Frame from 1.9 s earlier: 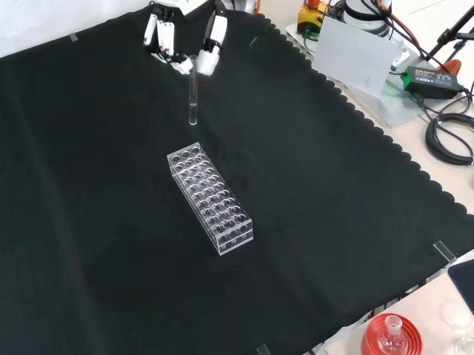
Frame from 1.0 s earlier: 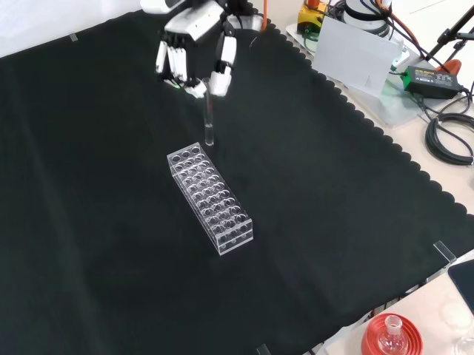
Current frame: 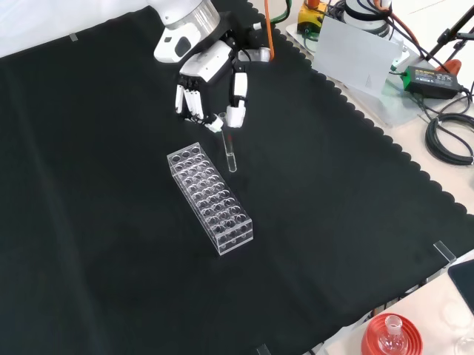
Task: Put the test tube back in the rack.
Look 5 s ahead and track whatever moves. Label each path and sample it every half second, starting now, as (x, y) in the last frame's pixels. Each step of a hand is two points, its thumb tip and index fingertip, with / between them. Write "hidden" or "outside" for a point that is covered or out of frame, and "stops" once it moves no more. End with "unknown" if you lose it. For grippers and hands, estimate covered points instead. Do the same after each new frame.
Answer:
glass test tube: (228, 143) (218, 146) (208, 149) (204, 148) (203, 149) (205, 149) (208, 148) (214, 149) (221, 152) (222, 154) (218, 154)
white five-fingered robot hand: (233, 124)/(219, 127) (223, 128)/(209, 132) (213, 132)/(198, 136) (209, 133)/(194, 136) (211, 133)/(196, 135) (215, 133)/(200, 135) (218, 133)/(203, 135) (224, 133)/(209, 135) (232, 135)/(217, 138) (232, 137)/(217, 140) (227, 138)/(213, 141)

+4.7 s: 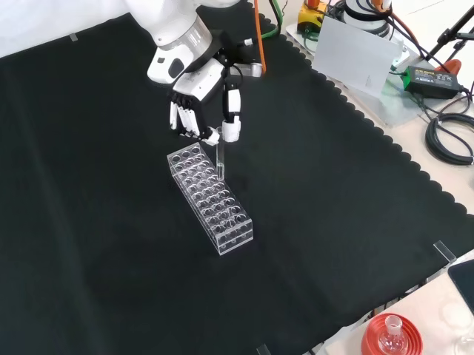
glass test tube: (220, 154) (216, 154) (214, 155) (215, 158) (216, 161) (216, 164) (216, 168) (216, 171) (216, 175) stops
white five-fingered robot hand: (230, 138)/(216, 141) (225, 138)/(211, 141) (223, 139)/(209, 142) (224, 142)/(211, 145) (225, 145)/(212, 148) (226, 148)/(213, 151) (227, 152)/(214, 155) (227, 155)/(214, 158) (224, 158)/(210, 160) stops

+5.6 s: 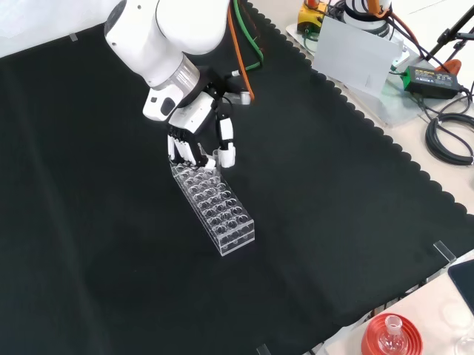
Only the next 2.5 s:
white five-fingered robot hand: (226, 163)/(213, 165) (230, 166)/(216, 169) (242, 160)/(188, 184) (238, 138)/(181, 158) (229, 84)/(166, 91) (222, 41)/(154, 38)

